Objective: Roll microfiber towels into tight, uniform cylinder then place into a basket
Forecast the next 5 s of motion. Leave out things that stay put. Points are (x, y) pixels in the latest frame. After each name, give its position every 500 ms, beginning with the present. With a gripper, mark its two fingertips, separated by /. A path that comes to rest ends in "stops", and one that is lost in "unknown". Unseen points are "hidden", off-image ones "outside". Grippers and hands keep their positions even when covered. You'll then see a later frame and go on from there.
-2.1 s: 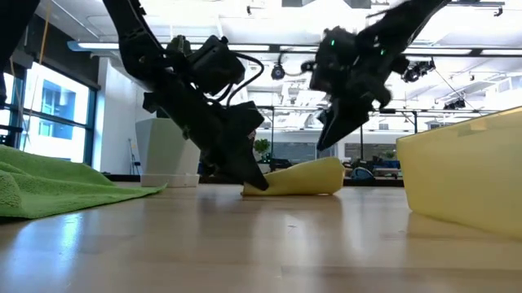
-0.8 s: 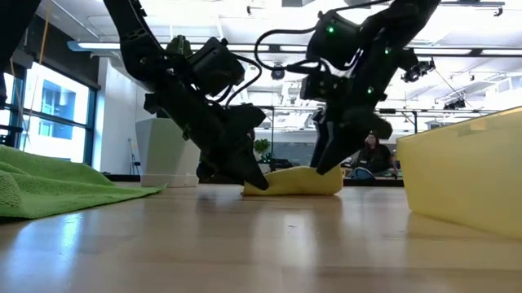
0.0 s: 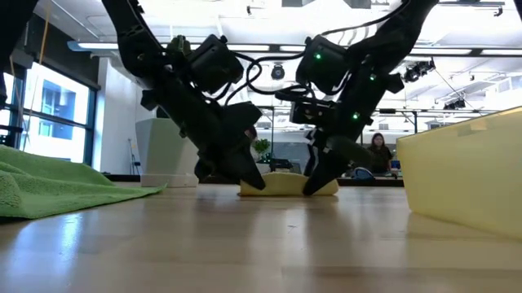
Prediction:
yellow towel: (288, 184) (303, 184) (340, 140) (403, 93) (451, 94) (467, 137) hidden hidden hidden hidden hidden
green towel: (45, 184) (45, 184) (45, 184) (45, 184) (45, 184) (45, 184) (45, 184) (45, 184) (45, 184) (45, 184) (56, 186)
robot's left gripper: (257, 180)/(260, 177) (220, 174)/(223, 171) (221, 171)/(224, 169) (221, 170)/(224, 169) (222, 169)/(225, 168) (222, 169)/(225, 168) (222, 169)/(225, 168) (222, 168)/(225, 168) (224, 161)/(227, 160) (152, 148)/(154, 144) (118, 173)/(120, 175)
robot's right gripper: (309, 195)/(306, 191) (321, 190)/(321, 190) (356, 130)/(356, 130) (426, 82)/(426, 82) (488, 96)/(487, 96) outside outside outside outside (398, 84)/(401, 80) (355, 106)/(359, 104)

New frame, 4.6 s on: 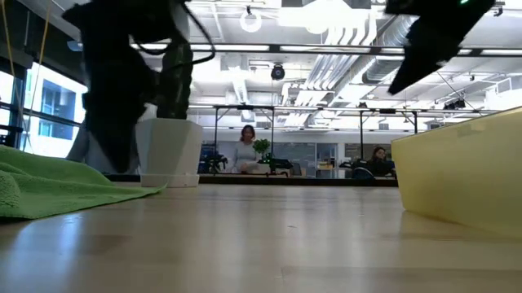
green towel: (45, 184) (58, 187) (72, 189) (77, 190) (77, 190) (83, 191) (142, 193) (212, 190) (249, 190) (261, 191) (271, 193)
robot's left gripper: (121, 155)/(123, 153) (120, 179)/(122, 181) (209, 172)/(213, 171) (196, 144)/(199, 141) (95, 165)/(97, 163) (94, 186)/(96, 186) (171, 175)/(173, 174) (220, 147)/(221, 145) (222, 145)/(225, 145) (230, 181)/(234, 180) (251, 182)/(254, 180)
robot's right gripper: (388, 93)/(392, 90) (352, 105)/(356, 103) (349, 104)/(354, 102) (331, 102)/(336, 101) (237, 129)/(240, 129) (207, 173)/(210, 169) (249, 200)/(248, 195) (306, 193)/(304, 189) (331, 164)/(329, 163) (323, 171)/(329, 172) (324, 180)/(336, 182)

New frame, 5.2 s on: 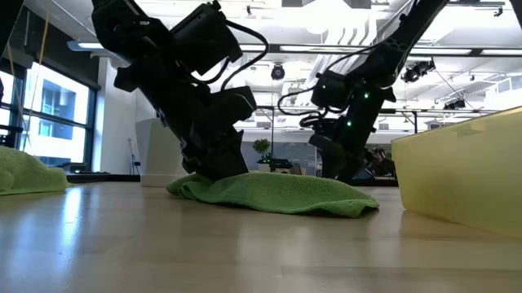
green towel: (275, 193) (275, 193) (285, 191) (306, 168) (309, 157) (312, 145) (316, 118) (310, 75) (321, 88) (332, 102) (335, 109)
robot's left gripper: (250, 182)/(254, 180) (251, 181)/(254, 180) (270, 121)/(273, 118) (280, 64)/(283, 62) (298, 30)/(299, 29) (301, 28)/(302, 28) (304, 23)/(302, 21) (307, 2)/(310, 1) outside outside outside
robot's right gripper: (323, 187)/(336, 189) (324, 189)/(326, 189) (323, 161)/(323, 161) (321, 94)/(321, 93) (317, 52)/(317, 52) (314, 28)/(314, 28) outside outside outside outside outside

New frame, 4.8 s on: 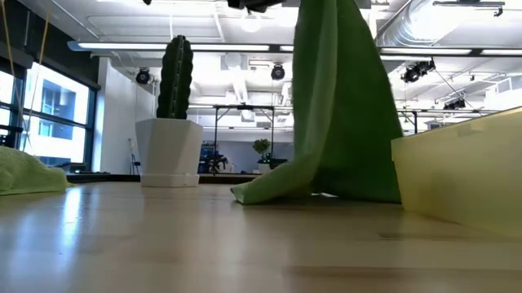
green towel: (338, 110) (330, 109) (324, 107) (321, 105) (319, 106) (317, 106) (315, 107) (299, 108) (273, 101) (259, 101) (270, 130)
robot's left gripper: outside (302, 19)/(299, 16) (289, 48)/(289, 46) (274, 72)/(279, 69) (253, 86)/(259, 88) (258, 81)/(266, 80) (264, 104)/(269, 105) (240, 64)/(240, 64) (204, 24)/(204, 24) (200, 1)/(200, 1) (201, 65)/(201, 65)
robot's right gripper: outside outside outside outside outside outside outside (321, 4)/(321, 4) (319, 31)/(319, 31) (319, 17)/(319, 17) (346, 78)/(346, 78)

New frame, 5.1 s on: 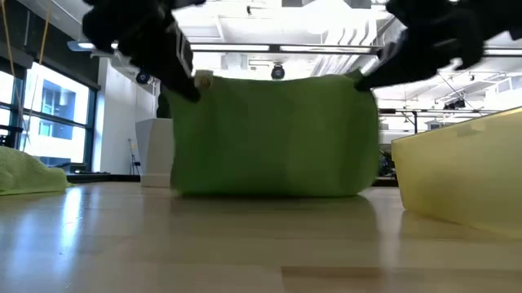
green towel: (273, 137) (281, 150) (281, 169) (279, 178) (278, 178) (278, 179) (279, 179) (278, 180) (276, 182) (278, 184) (283, 185)
robot's left gripper: (200, 81)/(200, 81) (207, 110)/(207, 110) (210, 136)/(210, 136) (212, 152)/(212, 152) (218, 163)/(218, 163) (215, 160)/(215, 160) (215, 156)/(215, 156) (216, 156)/(216, 156) (223, 154)/(223, 154) (221, 159)/(221, 160) (219, 151)/(227, 157)
robot's right gripper: (355, 86)/(355, 86) (355, 105)/(355, 105) (343, 145)/(343, 145) (333, 163)/(333, 163) (333, 163)/(333, 163) (334, 163)/(334, 163) (332, 161)/(332, 161) (332, 161)/(333, 160) (327, 158)/(333, 154) (330, 174)/(334, 172) (325, 190)/(329, 187)

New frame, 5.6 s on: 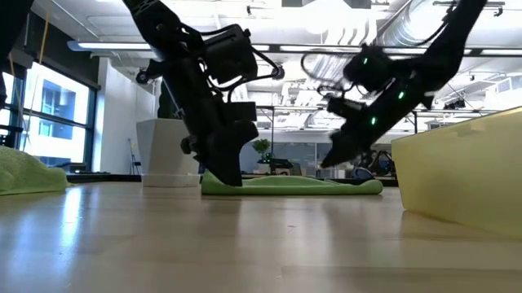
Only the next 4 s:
green towel: (290, 186) (290, 186) (287, 186) (268, 189) (268, 189) (269, 190) (280, 193) stops
robot's left gripper: (235, 173)/(241, 174) (235, 179)/(242, 180) (241, 182)/(248, 182) (284, 152)/(289, 147) (239, 156)/(242, 156) (220, 179)/(224, 178) (262, 154)/(265, 149) (232, 155)/(226, 155) (234, 174)/(229, 175)
robot's right gripper: (322, 165)/(327, 163) (334, 176)/(342, 180) (346, 189)/(354, 190) (337, 176)/(344, 174) (333, 173)/(341, 176) (343, 184)/(350, 184) (335, 177)/(340, 174) (329, 166)/(330, 165) (333, 191)/(335, 187)

